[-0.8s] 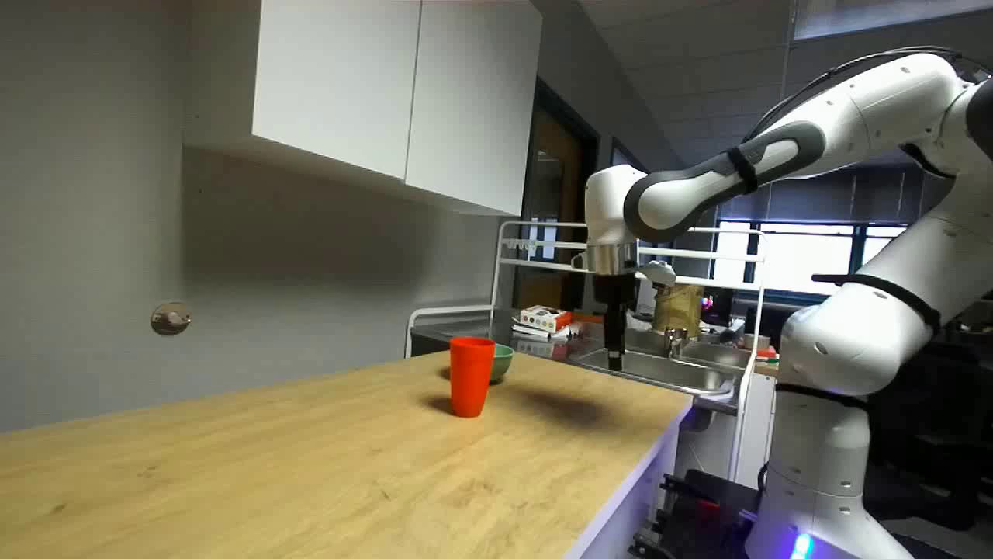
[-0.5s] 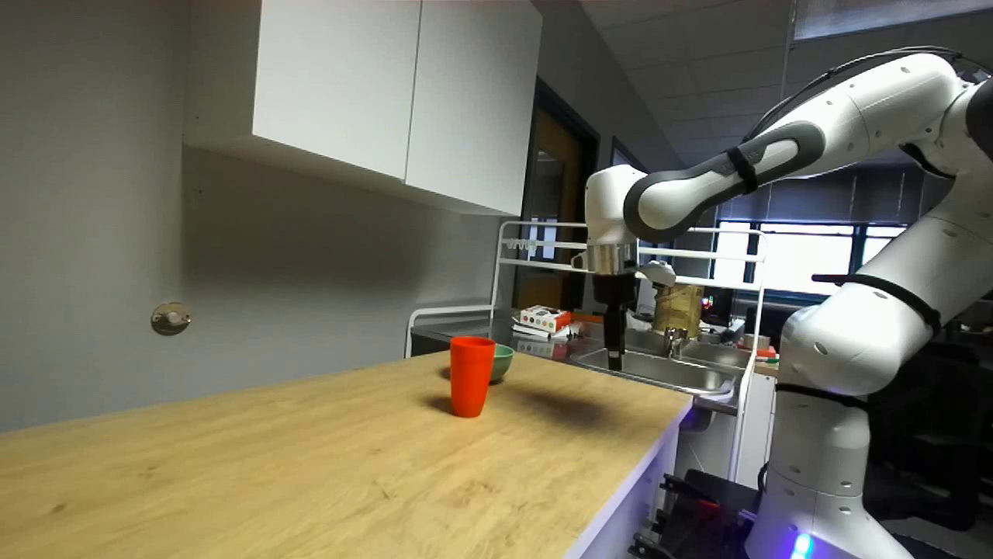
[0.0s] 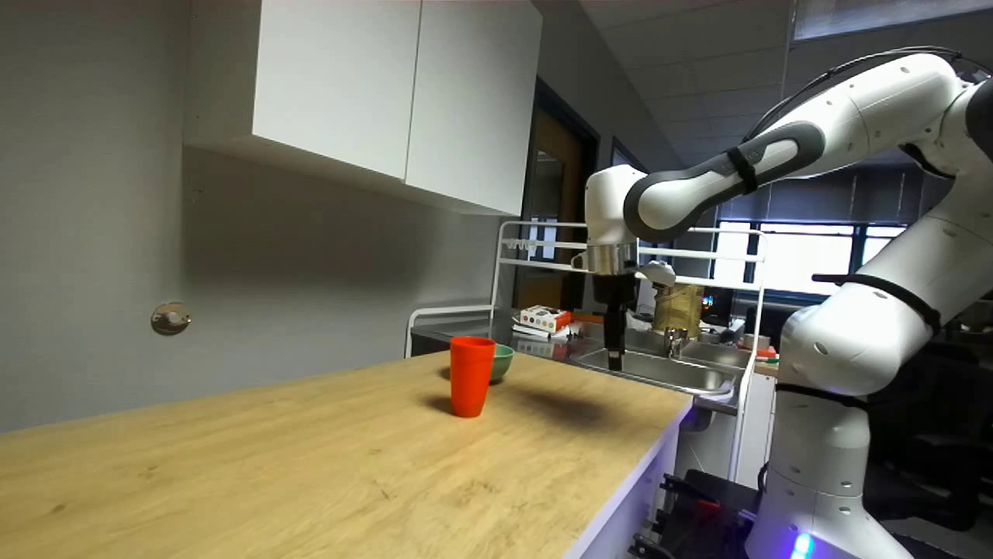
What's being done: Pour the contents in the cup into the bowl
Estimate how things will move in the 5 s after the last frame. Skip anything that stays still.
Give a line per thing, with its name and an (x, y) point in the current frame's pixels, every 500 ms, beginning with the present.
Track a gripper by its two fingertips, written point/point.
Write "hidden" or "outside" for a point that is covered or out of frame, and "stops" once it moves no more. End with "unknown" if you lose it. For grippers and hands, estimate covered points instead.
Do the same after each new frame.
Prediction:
red plastic cup: (470, 374) (470, 374) (470, 374) (470, 374) (466, 373) (458, 372) (452, 367) (446, 337) (455, 315) stops
gripper: (618, 353)/(614, 367) (593, 343)/(589, 356) (541, 326)/(537, 338) (486, 327)/(479, 339) (450, 338)/(440, 347) (447, 356)/(441, 360) (446, 353)/(446, 354) (441, 319)/(440, 319) (454, 292)/(453, 291) (459, 300)/(459, 298) (465, 295)/(465, 294)

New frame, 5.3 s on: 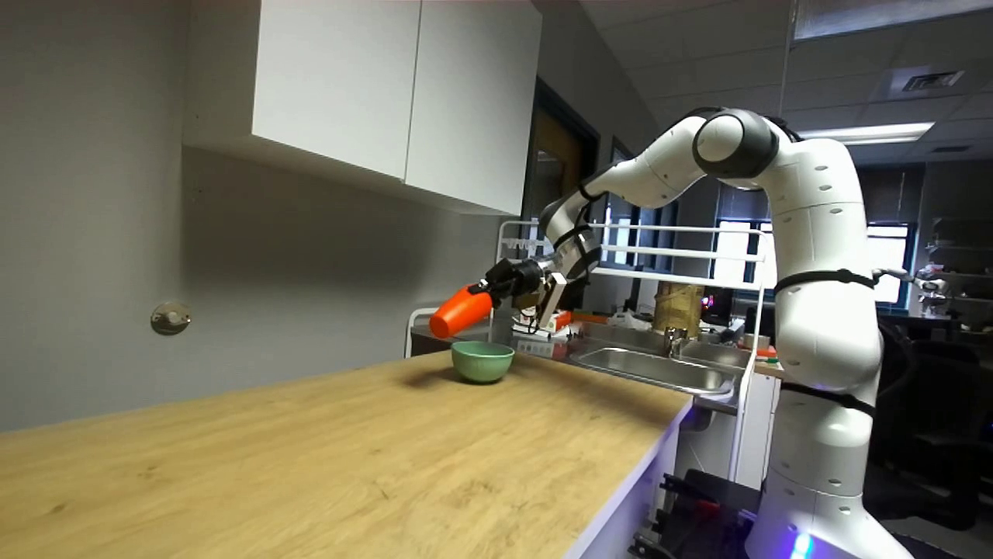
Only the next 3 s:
red plastic cup: (462, 311) (460, 297) (461, 287) (465, 280) (468, 273) (474, 267) (475, 266)
gripper: (471, 295)/(471, 293) (472, 285)/(473, 283) (472, 269)/(474, 267) (477, 268)/(478, 266) (479, 261)/(480, 259) (486, 256)/(487, 254) (486, 254)/(488, 252)

